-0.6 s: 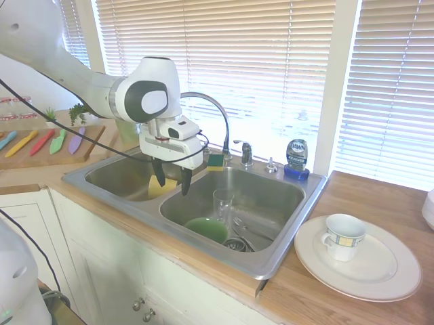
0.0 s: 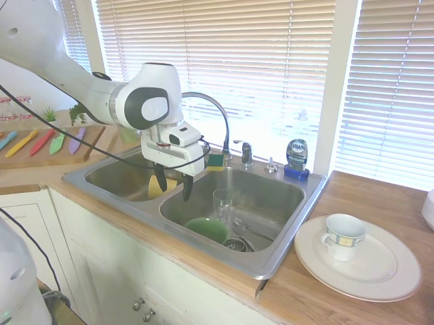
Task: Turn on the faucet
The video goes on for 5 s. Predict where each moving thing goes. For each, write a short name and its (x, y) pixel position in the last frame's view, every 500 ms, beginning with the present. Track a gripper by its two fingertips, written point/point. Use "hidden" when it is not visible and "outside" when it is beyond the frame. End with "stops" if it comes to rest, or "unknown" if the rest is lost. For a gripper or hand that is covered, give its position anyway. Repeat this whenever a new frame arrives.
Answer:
robot gripper: (164, 191)/(186, 200) (167, 192)/(182, 198) (171, 193)/(177, 196) (188, 175)/(191, 176) (216, 157)/(219, 158) (230, 150)/(232, 151) (237, 143)/(240, 143) (236, 144)/(239, 144) (226, 164)/(229, 165) (208, 175)/(211, 176) (188, 197)/(191, 198)

